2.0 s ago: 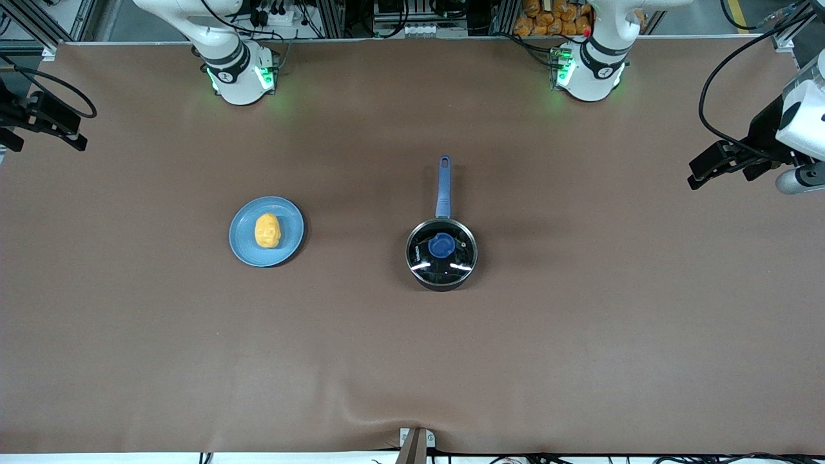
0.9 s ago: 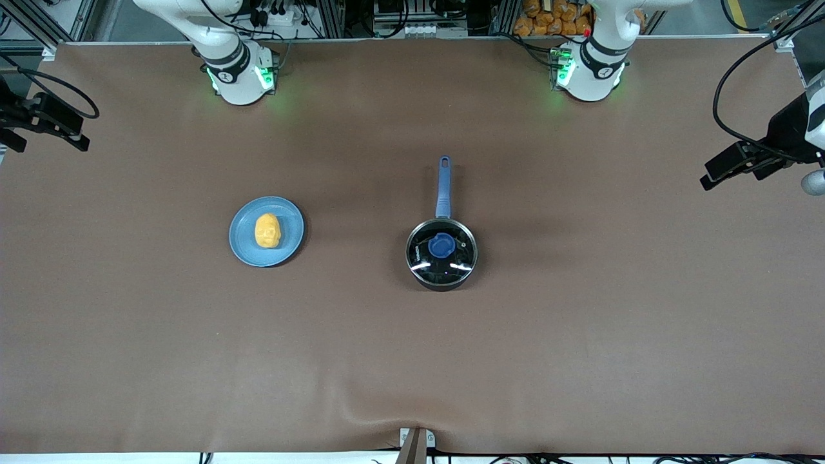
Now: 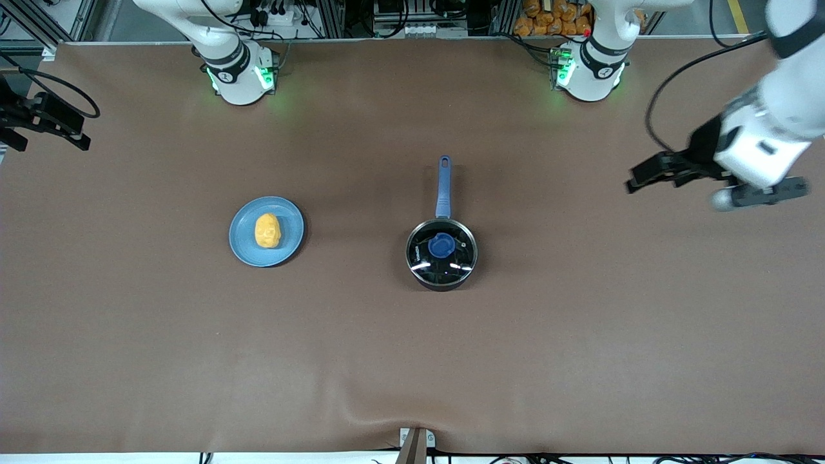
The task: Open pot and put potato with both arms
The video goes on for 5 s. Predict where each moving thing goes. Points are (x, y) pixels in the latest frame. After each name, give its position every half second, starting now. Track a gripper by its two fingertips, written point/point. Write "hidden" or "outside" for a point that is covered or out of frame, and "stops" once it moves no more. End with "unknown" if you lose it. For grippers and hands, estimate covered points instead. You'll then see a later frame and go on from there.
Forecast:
glass lid with blue knob: (441, 251) (441, 251) (441, 251) (441, 251) (441, 251) (441, 251) (441, 251) (441, 251) (441, 251) (449, 253) (477, 255)
robot's left gripper: (630, 189)/(673, 183) (523, 199)/(565, 188) (456, 220)/(493, 208) (438, 237)/(474, 225) (427, 240)/(462, 230) (426, 242)/(461, 232) (427, 244)/(461, 234) (427, 245)/(462, 235) (426, 247)/(461, 237) (430, 248)/(454, 241) (432, 253)/(456, 246)

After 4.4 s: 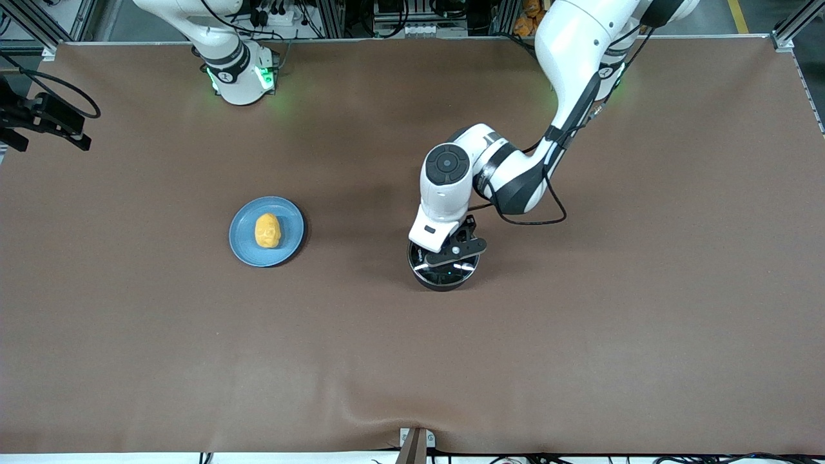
glass lid with blue knob: (445, 253) (473, 255) (502, 258) (531, 260) (572, 254) (579, 255) (579, 259) (581, 262) (586, 265) stops
yellow potato: (267, 231) (267, 231) (267, 231) (267, 231) (267, 231) (267, 231) (267, 231) (268, 231) (270, 231) (281, 233) (325, 239)
robot's left gripper: (429, 248)/(455, 241) (431, 252)/(455, 244) (450, 253)/(476, 243) (515, 256)/(542, 246) (574, 246)/(600, 239) (564, 247)/(588, 243) (576, 253)/(600, 251) (578, 258)/(601, 256) (583, 261)/(606, 260) (579, 263)/(611, 261) (604, 260)/(642, 255)
robot's right gripper: (28, 146)/(86, 145) (28, 146)/(86, 145) (40, 152)/(98, 149) (103, 199)/(151, 195) (154, 230)/(195, 225) (209, 237)/(245, 231) (233, 241)/(266, 236) (245, 239)/(276, 234) (253, 237)/(273, 234) (265, 238)/(286, 236) (312, 242)/(337, 241)

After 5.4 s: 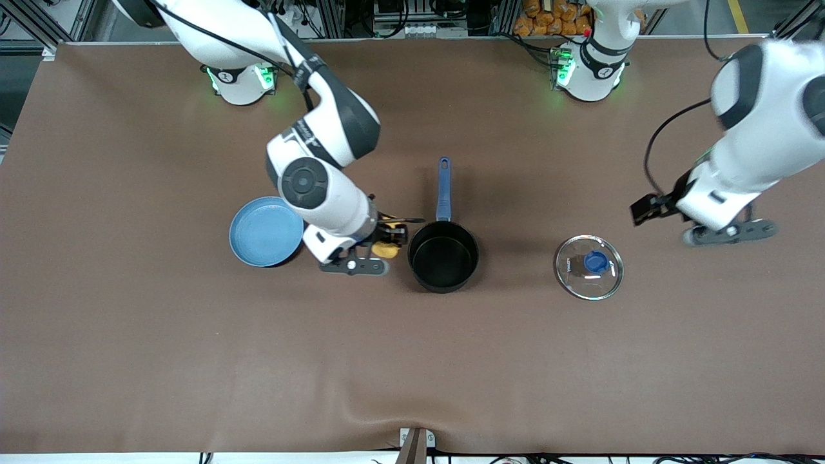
yellow potato: (385, 240) (431, 241) (444, 247) stops
robot's left gripper: (635, 225)/(679, 220) (692, 193)/(742, 189) (702, 185)/(754, 181) (697, 184)/(749, 181) (699, 184)/(751, 181) (702, 178)/(754, 175) stops
robot's right gripper: (373, 243)/(397, 243) (420, 246)/(444, 246) (432, 253)/(454, 253) (436, 253)/(458, 253) (433, 254)/(457, 253) (434, 254)/(469, 252) (389, 264)/(431, 266) (271, 258)/(318, 265) (126, 233)/(177, 234) (48, 204)/(105, 205) (70, 159)/(126, 159)

